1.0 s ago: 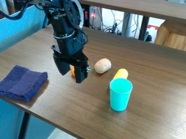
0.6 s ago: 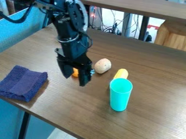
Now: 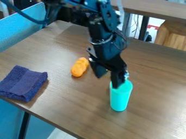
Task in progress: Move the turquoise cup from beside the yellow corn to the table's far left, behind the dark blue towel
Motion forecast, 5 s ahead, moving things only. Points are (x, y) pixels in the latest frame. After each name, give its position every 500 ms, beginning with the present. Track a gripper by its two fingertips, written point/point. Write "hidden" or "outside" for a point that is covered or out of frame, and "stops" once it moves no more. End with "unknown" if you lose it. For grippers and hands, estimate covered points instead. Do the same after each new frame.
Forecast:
turquoise cup: (120, 94) (120, 94) (121, 95) (121, 95) (119, 94) (106, 74) (67, 48) (41, 37) (41, 42) (43, 49) (43, 49)
black robot gripper: (99, 77)/(115, 88) (111, 81)/(127, 91) (108, 82)/(122, 92) (106, 84)/(117, 91) (109, 85)/(112, 87) (93, 65)/(96, 67) (54, 40)/(58, 42) (28, 30)/(32, 32) (30, 36)/(33, 37) (33, 44)/(36, 44) (31, 44)/(38, 44)

